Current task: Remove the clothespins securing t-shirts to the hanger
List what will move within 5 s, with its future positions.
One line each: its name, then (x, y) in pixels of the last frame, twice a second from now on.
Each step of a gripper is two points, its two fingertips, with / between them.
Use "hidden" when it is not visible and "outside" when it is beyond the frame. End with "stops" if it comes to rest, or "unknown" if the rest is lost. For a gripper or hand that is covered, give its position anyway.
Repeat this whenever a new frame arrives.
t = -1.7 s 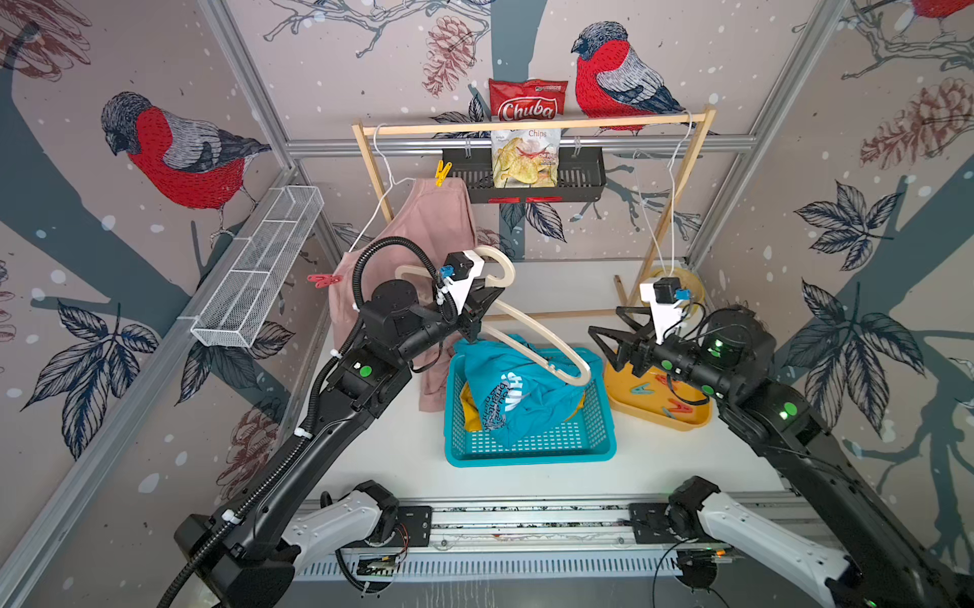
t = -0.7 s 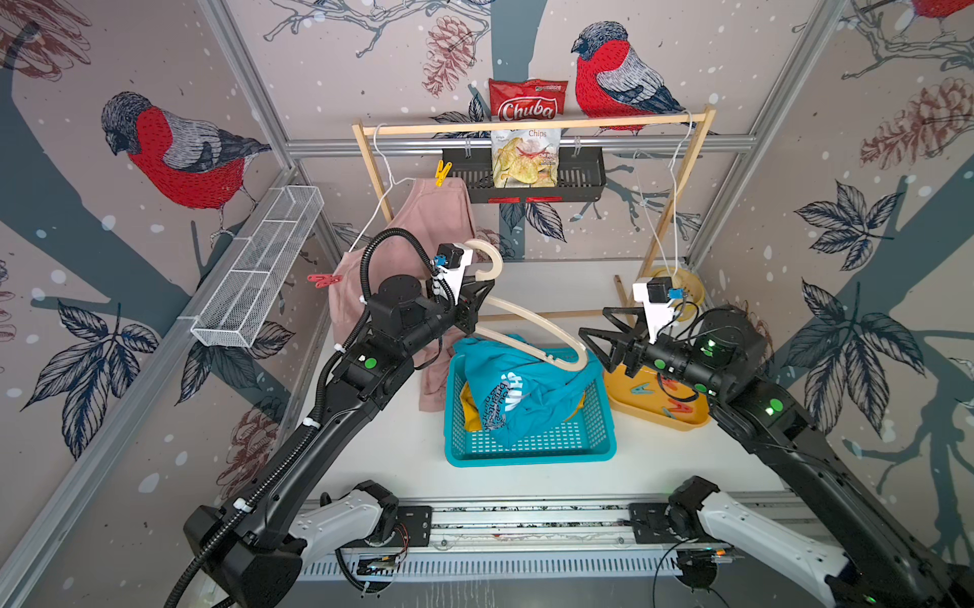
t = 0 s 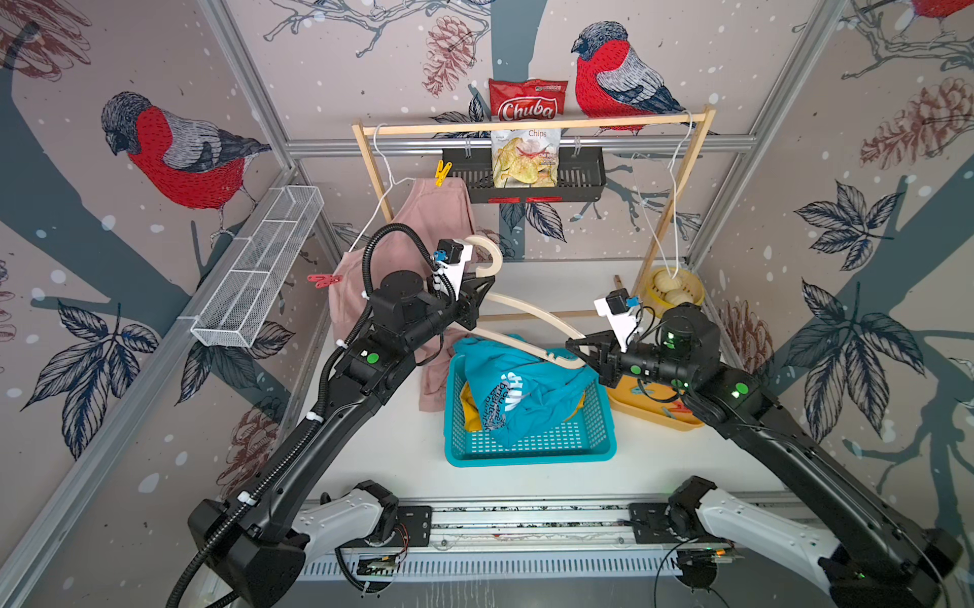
beige plastic hanger: (496, 309) (521, 290) (550, 268) (589, 239) (628, 209) (655, 194) (662, 195) (657, 194) stops
robot's left gripper: (488, 275)/(493, 278) (493, 273)/(505, 281) (468, 263)/(498, 281) (443, 262)/(477, 278) (441, 267)/(475, 282) (442, 268)/(476, 283) (441, 268)/(475, 283) (442, 269)/(475, 284) (442, 275)/(475, 291) (384, 245)/(428, 257) (319, 206)/(377, 215)
robot's right gripper: (568, 343)/(569, 341) (580, 340)/(582, 338) (612, 319)/(615, 318) (644, 276)/(648, 275) (661, 257)/(665, 257) (685, 253)/(689, 254) (682, 252)/(687, 252) (685, 248)/(690, 249) (670, 249)/(688, 249) (674, 250)/(716, 248) (635, 271)/(665, 252)

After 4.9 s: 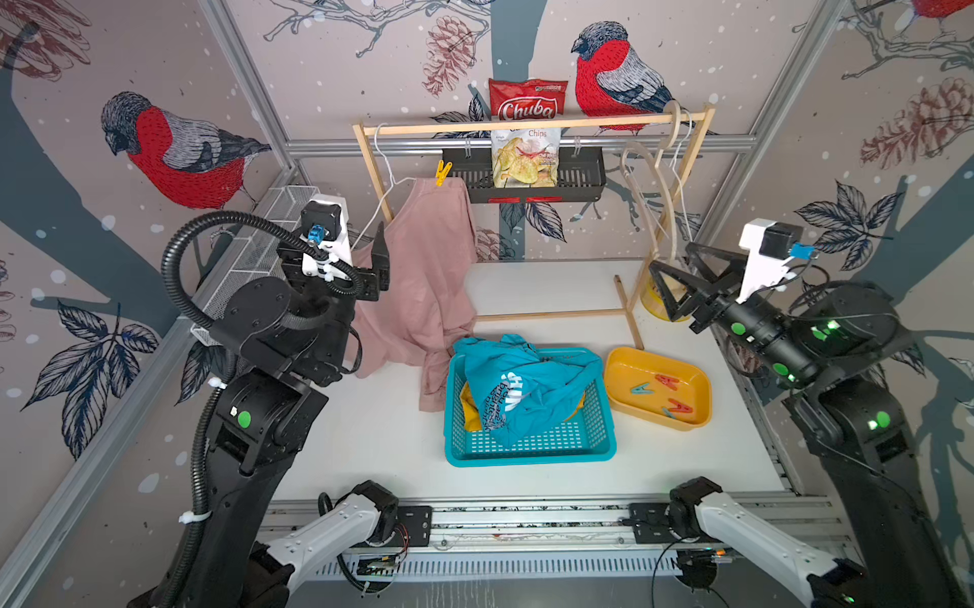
white wire hanger: (391, 210) (391, 210) (391, 210) (395, 207) (404, 208) (405, 201) (408, 173) (422, 140) (429, 92) (459, 147) (514, 244)
pink t-shirt: (412, 286) (412, 286) (412, 286) (418, 284) (432, 282) (434, 275) (447, 257) (479, 239) (508, 194) (518, 264) (517, 331)
yellow clothespin: (441, 173) (441, 173) (441, 173) (443, 168) (454, 162) (461, 144) (498, 109) (542, 73) (553, 15) (555, 93) (589, 195)
red clothespin: hidden hidden hidden (343, 288) (349, 300) (339, 315) (312, 312) (320, 274) (325, 245) (370, 266) (415, 315)
robot's left gripper: (324, 216)/(381, 224) (342, 199)/(385, 209) (352, 206)/(383, 212) (385, 217)/(387, 217) (392, 199)/(393, 200) (394, 224)/(396, 225) (376, 205)/(378, 206) (388, 169)/(390, 171) (381, 117)/(383, 119) (430, 180)/(431, 181) (490, 266)/(491, 268)
robot's right gripper: (650, 262)/(684, 246) (586, 298)/(614, 273) (522, 327)/(552, 296) (524, 315)/(556, 285) (539, 290)/(575, 261) (545, 287)/(579, 258) (567, 284)/(603, 254) (594, 281)/(632, 255) (612, 274)/(654, 251) (625, 273)/(669, 252) (613, 258)/(658, 235)

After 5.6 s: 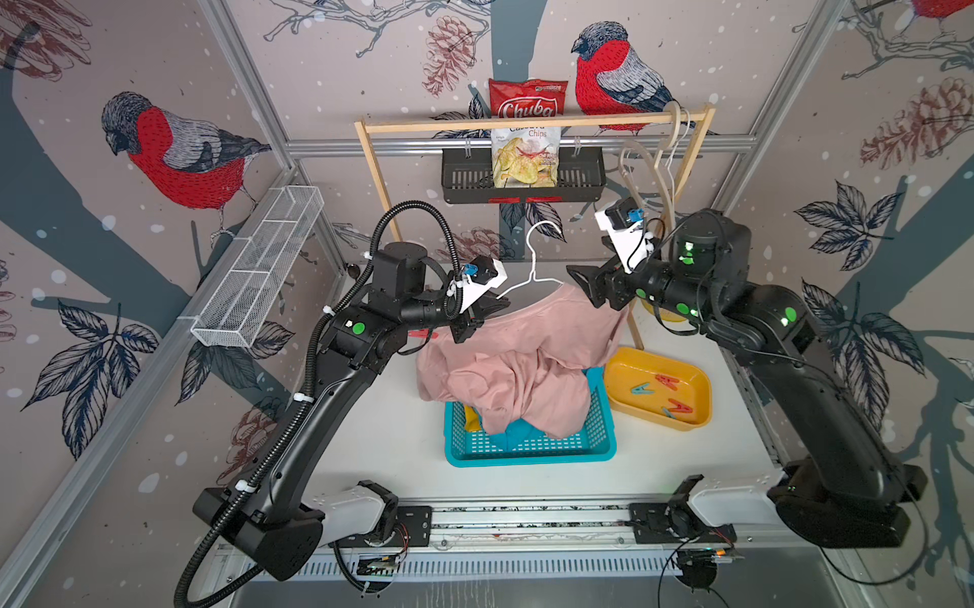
white wire hanger: (530, 292) (533, 292) (537, 294) (532, 289) (517, 289) (510, 287) (503, 303) (492, 306) (489, 304) stops
pink t-shirt: (525, 360) (525, 364) (528, 366) (524, 360) (519, 360) (515, 362) (510, 368) (507, 367) stops
robot's left gripper: (508, 301)/(508, 302) (512, 302)/(512, 303) (511, 299)/(512, 301) (494, 267)/(510, 294) (507, 252)/(524, 265) (520, 260)/(522, 262) (520, 269)/(521, 270) (498, 279)/(499, 281) (495, 281)/(496, 282) (500, 271)/(501, 273) (500, 268)/(501, 269)
robot's right gripper: (567, 270)/(600, 242) (552, 291)/(560, 281) (556, 296)/(558, 294) (557, 290)/(559, 288) (532, 291)/(534, 289) (525, 296)/(526, 294) (549, 257)/(577, 231) (573, 288)/(593, 264) (583, 305)/(592, 279) (570, 325)/(573, 299) (570, 310)/(572, 304)

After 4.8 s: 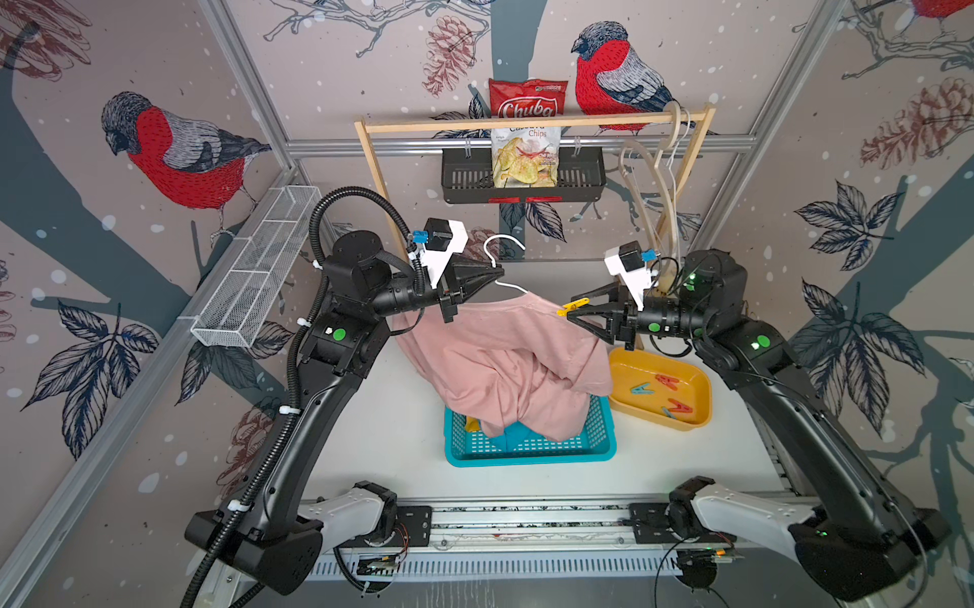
white wire hanger: (489, 296) (489, 298) (490, 296) (489, 287) (485, 291) (500, 288) (523, 292) (533, 297) (539, 300) (565, 294) (567, 299)
pink t-shirt: (505, 362) (499, 363) (501, 362) (502, 356) (502, 357) (509, 356) (517, 361) (521, 365) (523, 365) (539, 360) (543, 367)
yellow clothespin: (572, 307) (569, 324) (586, 307) (627, 324) hidden hidden (671, 391) stops
robot's left gripper: (501, 268)/(502, 270) (500, 269)/(501, 271) (500, 266)/(501, 268) (494, 257)/(495, 258) (492, 262)/(493, 263) (503, 260)/(504, 261) (535, 255)/(536, 256) (551, 275)/(552, 276) (545, 275)/(547, 278) (454, 239)/(475, 270) (450, 267)/(460, 296)
robot's right gripper: (568, 315)/(572, 302) (572, 306)/(572, 304) (591, 290)/(592, 288) (633, 309)/(636, 308) (677, 349)/(692, 357) (655, 326)/(680, 332) (579, 308)/(605, 291) (554, 297)/(579, 277) (553, 299)/(555, 296) (587, 300)/(589, 298) (587, 315)/(588, 312)

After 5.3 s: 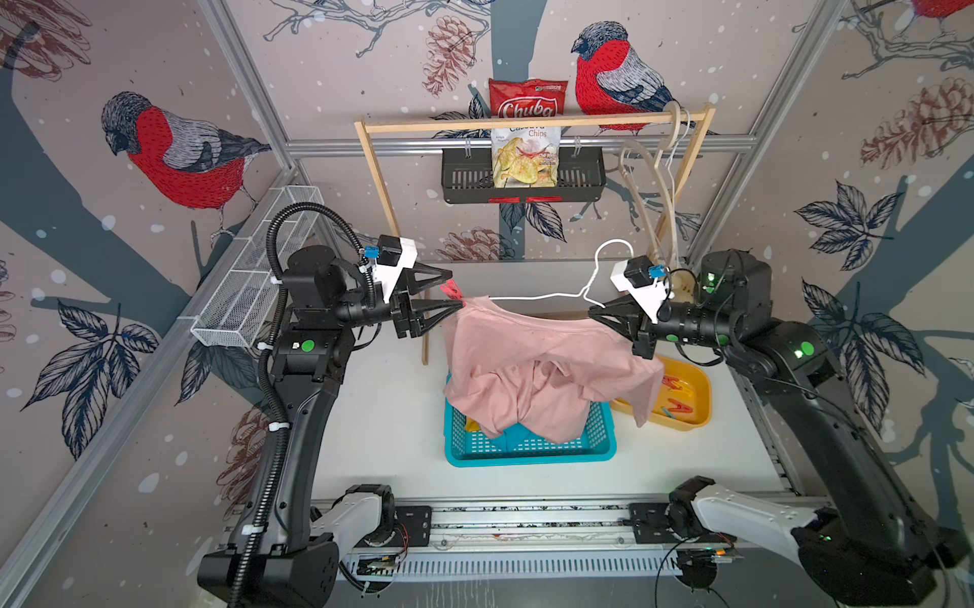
white wire hanger: (568, 302) (566, 306) (565, 309) (565, 307) (565, 305) (565, 304) (559, 315) (552, 327) (521, 374) stops
pink t-shirt: (545, 371) (543, 372) (542, 374) (542, 374) (542, 373) (542, 372) (538, 379) (534, 386) (530, 403) stops
red clothespin: (452, 292) (452, 297) (452, 302) (452, 302) (452, 302) (455, 312) (442, 293) (428, 271) (440, 281) (496, 301) (509, 304)
robot's left gripper: (452, 274)/(460, 302) (451, 275)/(460, 303) (450, 273)/(459, 299) (456, 286)/(458, 299) (457, 293)/(458, 302) (457, 293)/(457, 295) (447, 272)/(448, 273) (422, 247)/(424, 249) (422, 263)/(424, 263) (498, 285)/(499, 285) (503, 288)/(504, 288)
robot's right gripper: (589, 314)/(590, 311) (588, 317)/(589, 314) (585, 321)/(586, 318) (584, 320)/(585, 318) (586, 317)/(587, 314) (586, 315)/(587, 312) (589, 313)/(590, 311) (581, 336)/(582, 334) (550, 347)/(568, 331) (516, 331)/(541, 312) (505, 312)/(518, 302)

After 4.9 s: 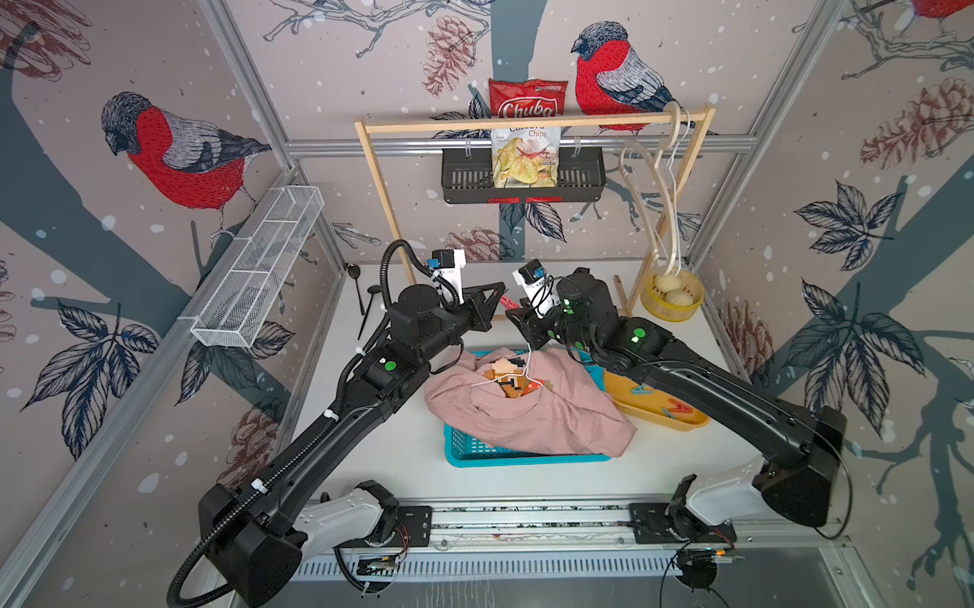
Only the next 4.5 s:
white wire hanger: (521, 374) (521, 374) (521, 374) (521, 374) (521, 374) (519, 366) (517, 356) (513, 312) stops
pink t-shirt: (530, 403) (530, 403) (530, 403) (530, 403) (530, 403) (532, 400) (534, 397) (525, 382) stops
red clothespin: (508, 302) (527, 309) (577, 315) (623, 349) (641, 382) hidden hidden (641, 378) stops
robot's left gripper: (501, 287)/(503, 286) (509, 294)/(510, 294) (508, 292)/(526, 295) (521, 307)/(533, 311) (526, 330)/(537, 334) (526, 345)/(536, 348) (527, 318)/(529, 319) (525, 268)/(526, 269) (534, 261)/(536, 262) (533, 258)/(534, 259)
robot's right gripper: (507, 313)/(521, 303) (504, 316)/(508, 312) (555, 319)/(560, 316) (648, 363)/(661, 368) (622, 353)/(644, 359) (584, 341)/(604, 341) (564, 328)/(586, 318) (543, 323)/(565, 299) (542, 311)/(561, 286) (547, 310)/(548, 308)

